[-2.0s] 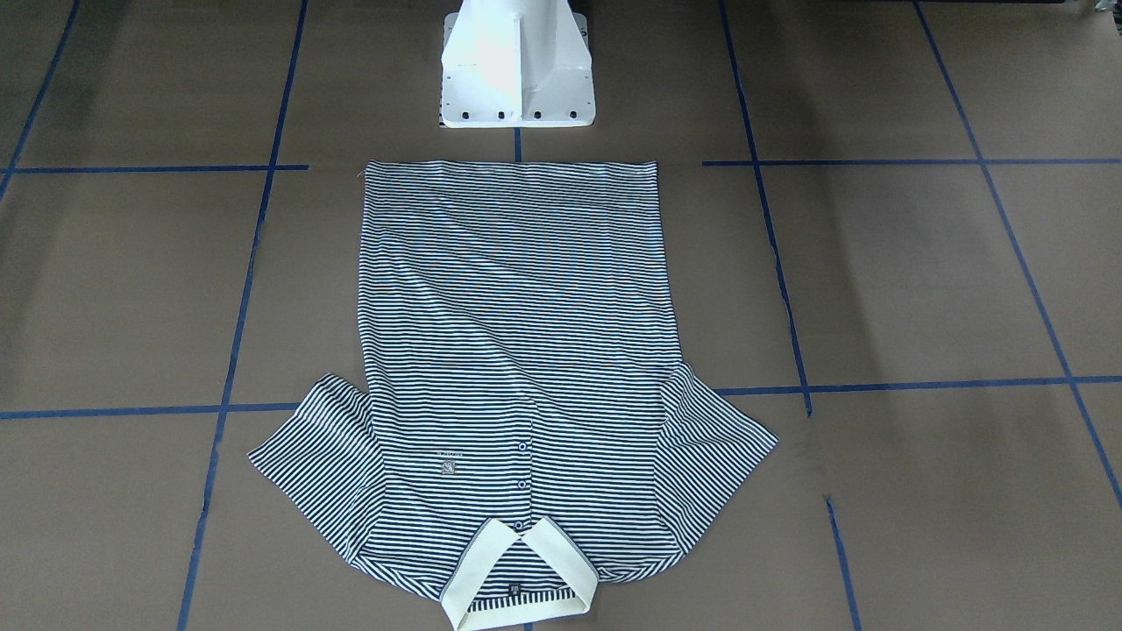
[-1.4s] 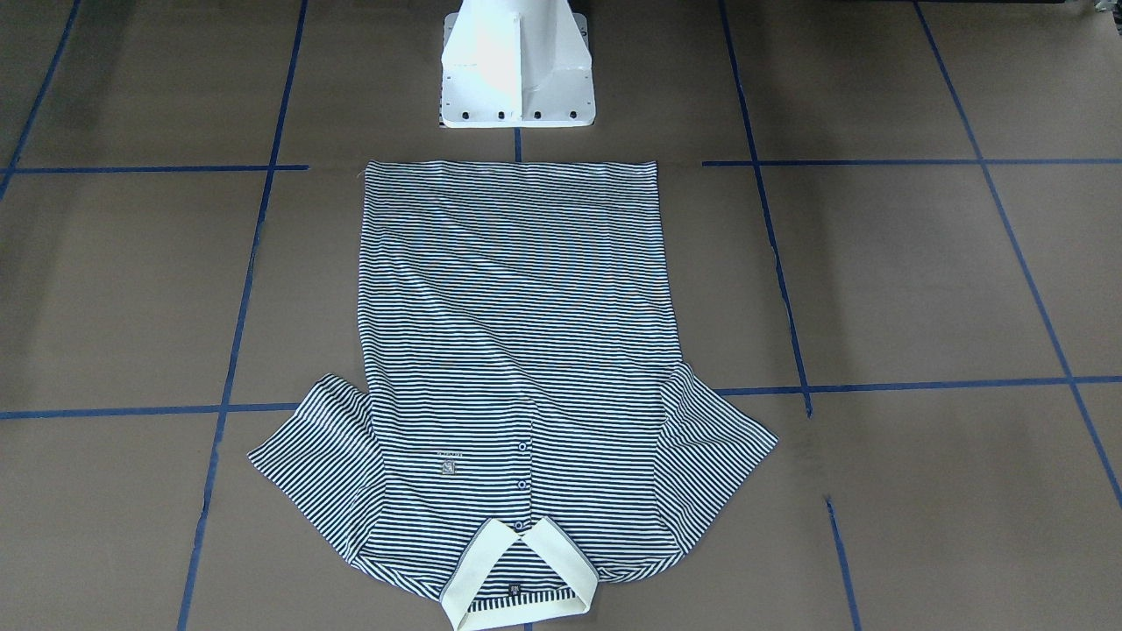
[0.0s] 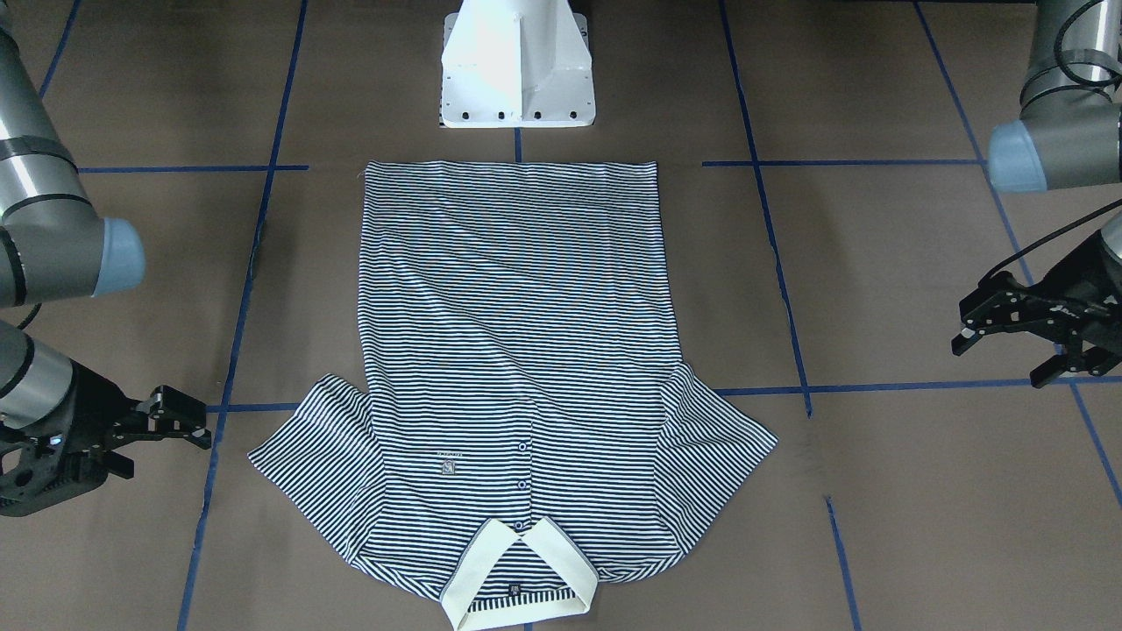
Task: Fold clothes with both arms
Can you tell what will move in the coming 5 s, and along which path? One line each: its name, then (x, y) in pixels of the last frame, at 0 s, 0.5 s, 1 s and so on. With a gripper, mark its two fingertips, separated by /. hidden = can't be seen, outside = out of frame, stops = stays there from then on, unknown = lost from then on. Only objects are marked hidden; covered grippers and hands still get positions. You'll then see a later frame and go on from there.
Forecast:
robot's left gripper: (1037, 381)/(963, 350) (1017, 391)/(942, 366) (1006, 390)/(932, 368) (1005, 390)/(930, 367) (1006, 389)/(932, 366) (1006, 389)/(931, 366) (1007, 388)/(932, 365) (1007, 385)/(932, 361) (1004, 387)/(929, 362) (1008, 396)/(930, 375) (897, 408)/(829, 406)
robot's right gripper: (202, 442)/(129, 471) (282, 454)/(213, 475) (298, 448)/(231, 467) (293, 449)/(232, 466) (281, 458)/(259, 464) (285, 458)/(283, 459) (349, 424)/(347, 425) (447, 460)/(445, 460) (448, 488)/(444, 489) (482, 473)/(424, 487) (461, 424)/(388, 428)

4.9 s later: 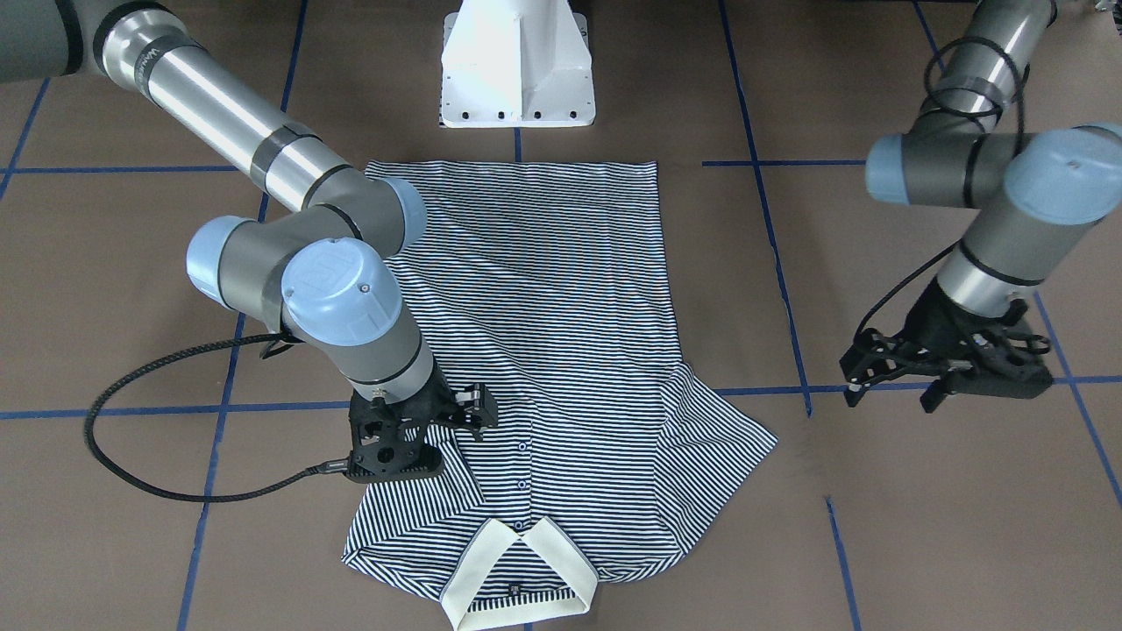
robot's left gripper: (923, 409)/(852, 402) (827, 412)/(766, 422) (801, 422)/(742, 433) (795, 431)/(738, 441) (791, 434)/(740, 444) (764, 445)/(752, 447) (733, 444)/(732, 445) (667, 446)/(666, 447) (596, 452)/(595, 452) (597, 446)/(559, 455) (627, 398)/(563, 407)
robot's right gripper: (476, 433)/(404, 440) (378, 404)/(302, 408) (300, 397)/(223, 406) (292, 398)/(215, 406) (291, 399)/(214, 408) (287, 401)/(211, 409) (282, 401)/(205, 408) (277, 400)/(201, 407) (275, 400)/(200, 406) (280, 398)/(206, 405) (303, 360)/(231, 366)

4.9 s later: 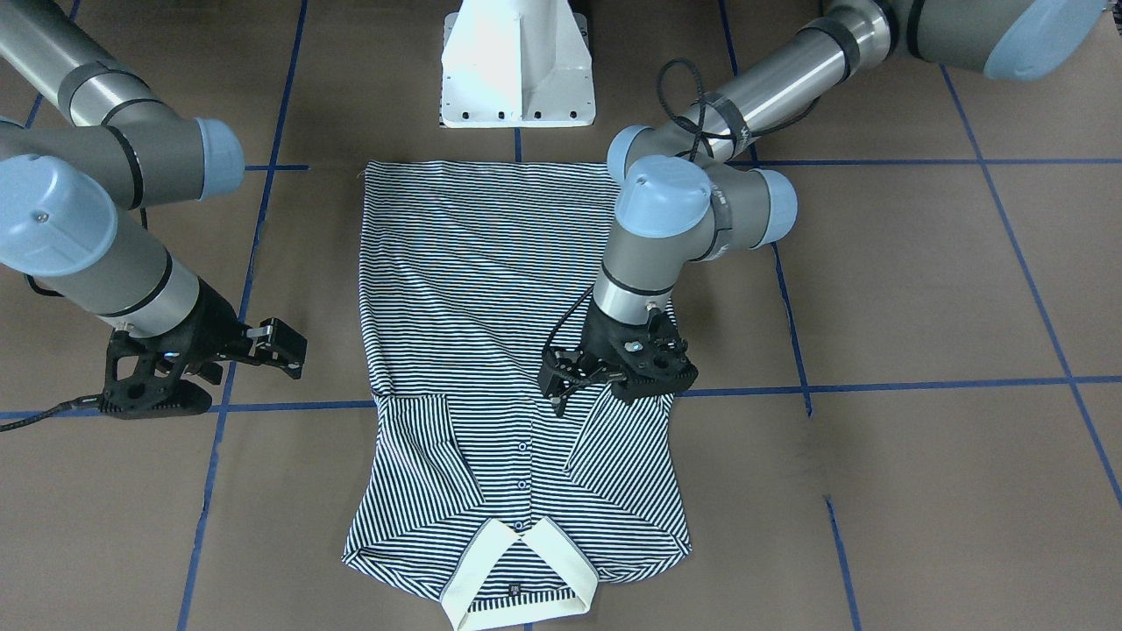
robot's left gripper: (616, 415)/(552, 426) (674, 320)/(610, 322) (706, 275)/(643, 275) (706, 273)/(642, 272) (704, 272)/(640, 272) (704, 272)/(640, 272) (705, 273)/(641, 272) (703, 272)/(639, 271) (703, 272)/(639, 271) (702, 271)/(639, 271) (683, 254)/(624, 257)
robot's right gripper: (294, 379)/(220, 385) (354, 265)/(290, 267) (401, 185)/(345, 181) (399, 166)/(345, 160) (398, 168)/(345, 162) (396, 172)/(343, 166) (394, 177)/(342, 170) (391, 179)/(345, 173) (384, 177)/(358, 174) (374, 173)/(373, 173) (385, 174)/(383, 174)

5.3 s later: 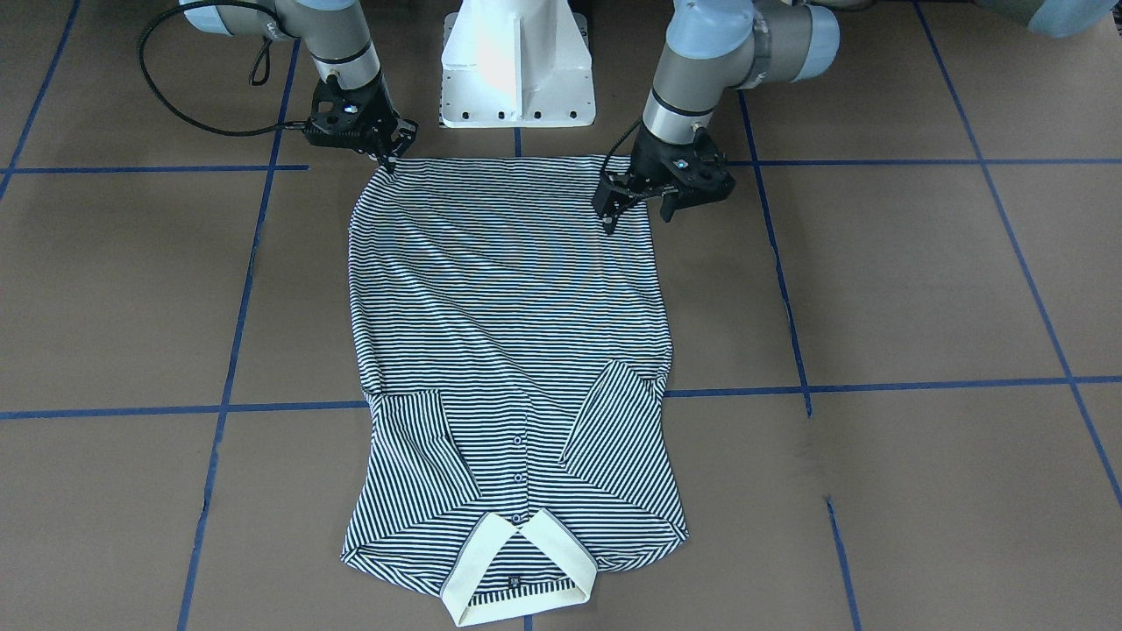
striped polo shirt: (510, 375) (511, 376) (512, 376) (512, 377) (512, 377) (512, 377) (512, 377) (512, 376) (513, 374) (515, 334) (517, 267)
robot's left gripper: (658, 214)/(606, 226) (654, 158)/(607, 176) (661, 154)/(617, 171) (654, 147)/(611, 163) (658, 154)/(616, 170) (654, 157)/(615, 173) (647, 163)/(614, 177) (631, 169)/(629, 170) (626, 163)/(625, 163) (621, 131)/(620, 131) (633, 52)/(632, 52)
robot's right gripper: (392, 171)/(391, 171) (405, 168)/(404, 168) (411, 167)/(410, 167) (411, 168)/(409, 168) (411, 168)/(409, 168) (411, 168)/(409, 168) (411, 168)/(409, 168) (411, 168)/(410, 168) (412, 163)/(410, 163) (399, 130)/(398, 130) (376, 62)/(375, 62)

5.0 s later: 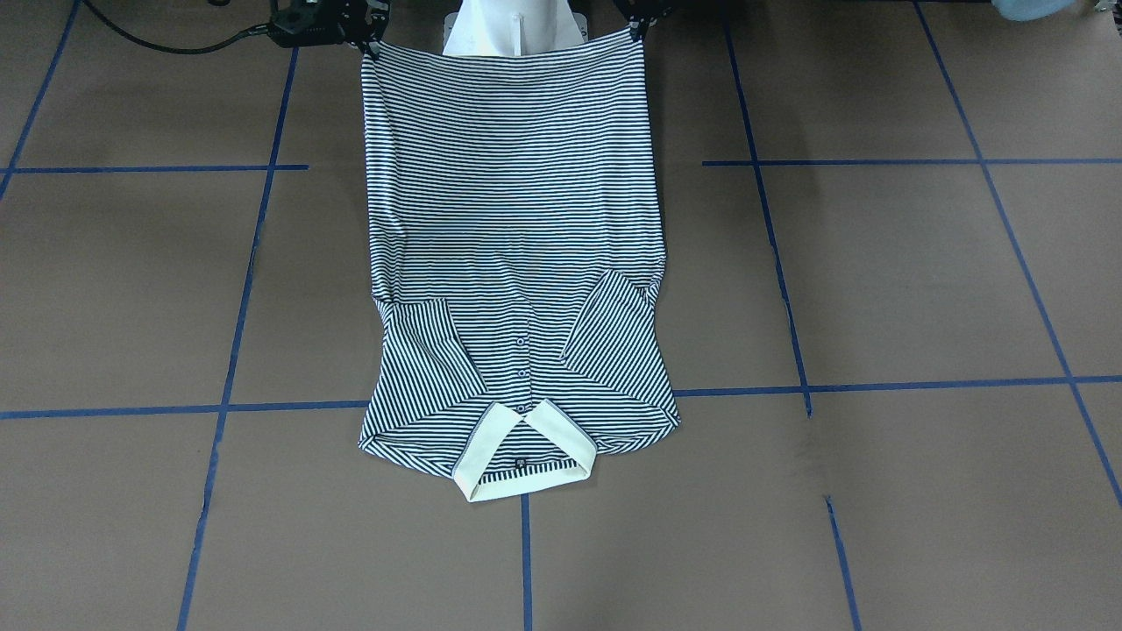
striped polo shirt: (517, 261) (519, 263) (520, 297) (521, 335) (521, 345) (521, 351) stops
robot's left gripper: (634, 46)/(633, 46) (632, 51)/(631, 51) (675, 135)/(674, 135) (682, 199)/(681, 199) (698, 295)/(697, 295) (705, 351)/(704, 351) (718, 373)/(716, 374) (704, 378)/(704, 378) (704, 378)/(693, 380) (724, 366)/(672, 378) (722, 354)/(664, 366)
robot's right gripper: (376, 59)/(374, 59) (385, 88)/(383, 88) (369, 177)/(367, 177) (359, 244)/(357, 244) (367, 339)/(365, 339) (365, 408)/(364, 408) (362, 442)/(360, 442) (373, 442)/(371, 441) (382, 436)/(370, 436) (392, 396)/(334, 400) (362, 310)/(305, 312)

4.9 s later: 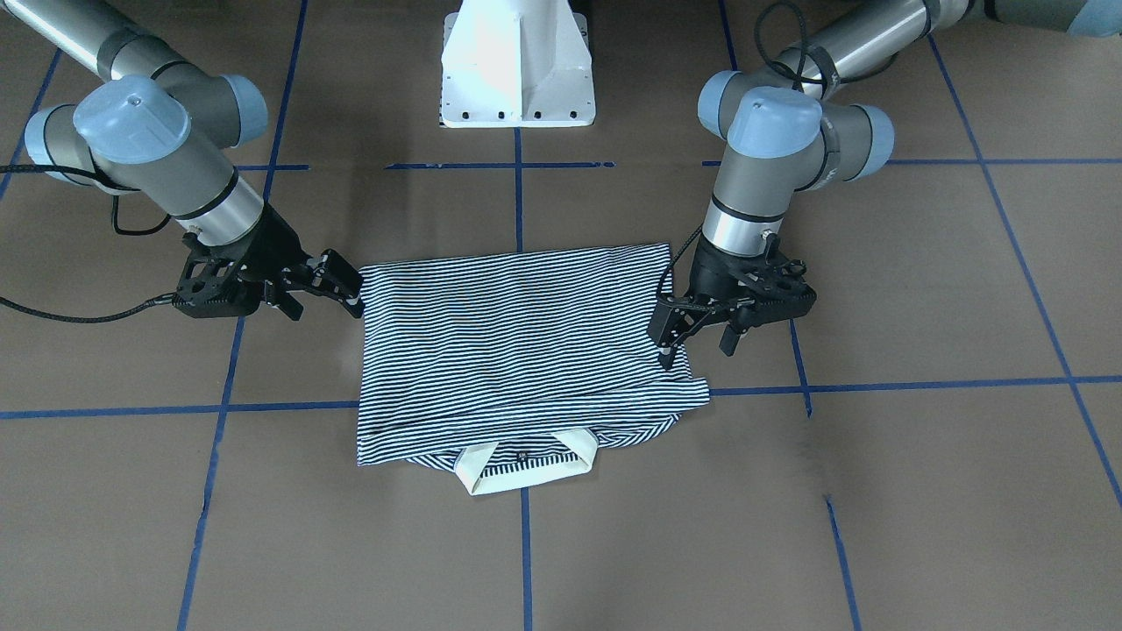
striped polo shirt: (522, 358) (522, 358) (522, 358) (522, 358) (517, 354) (501, 343) (485, 333) (465, 305) (444, 274) (430, 252) (430, 252)
robot's left gripper: (725, 358)/(668, 370) (710, 342)/(652, 352) (710, 339)/(651, 348) (709, 337)/(650, 345) (707, 336)/(648, 343) (703, 331)/(644, 337) (698, 326)/(638, 331) (691, 321)/(631, 325) (672, 297)/(612, 300) (627, 225)/(576, 238) (610, 195)/(565, 214)
robot's right gripper: (361, 319)/(304, 322) (385, 288)/(329, 288) (399, 275)/(344, 276) (397, 274)/(351, 275) (391, 274)/(365, 274) (373, 266)/(372, 266) (336, 220)/(334, 220) (344, 141)/(342, 141) (361, 118)/(336, 117) (372, 142)/(322, 139) (381, 156)/(330, 155)

